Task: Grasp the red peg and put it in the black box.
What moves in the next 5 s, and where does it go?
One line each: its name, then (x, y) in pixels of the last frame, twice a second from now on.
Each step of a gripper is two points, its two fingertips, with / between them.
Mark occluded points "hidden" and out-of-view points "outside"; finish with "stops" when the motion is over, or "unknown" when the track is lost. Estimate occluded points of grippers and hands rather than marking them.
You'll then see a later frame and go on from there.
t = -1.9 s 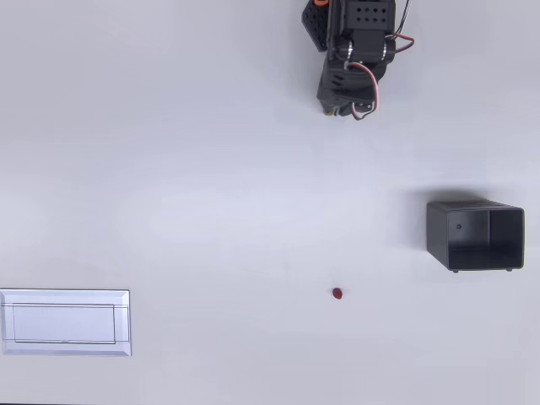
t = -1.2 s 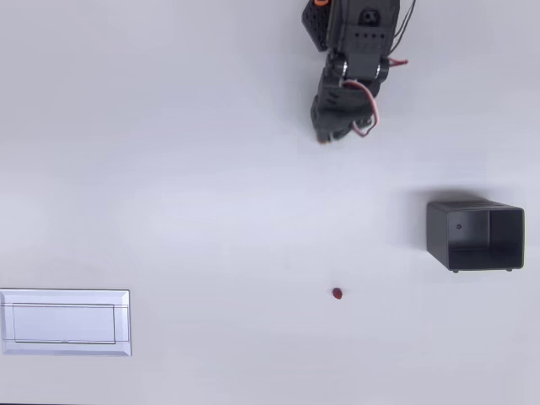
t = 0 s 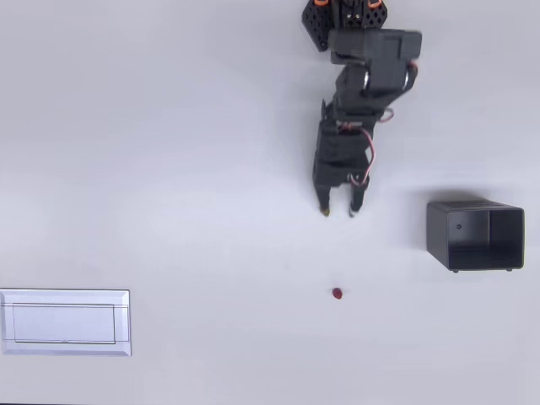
black robot gripper: (327, 214)/(352, 215) (327, 244)/(353, 245) (329, 267)/(354, 268) (330, 283)/(359, 284) (330, 289)/(359, 290) (329, 292)/(354, 293) (329, 295)/(350, 296) (329, 295)/(344, 296) (366, 273)/(378, 273) (422, 234)/(433, 230) (467, 208)/(479, 202)

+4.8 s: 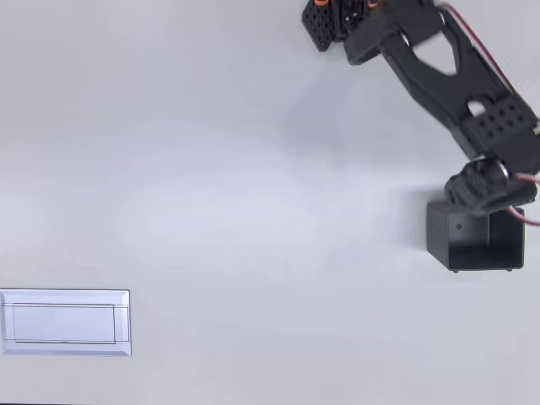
red peg: hidden hidden (485, 244) hidden hidden (451, 235) stops
black robot gripper: (466, 199)/(476, 193) (470, 221)/(484, 214) (474, 243)/(492, 235) (482, 249)/(505, 240) (490, 252)/(519, 240) (479, 248)/(513, 238) (386, 181)/(399, 178) (339, 131)/(346, 130) (333, 116)/(339, 115) stops

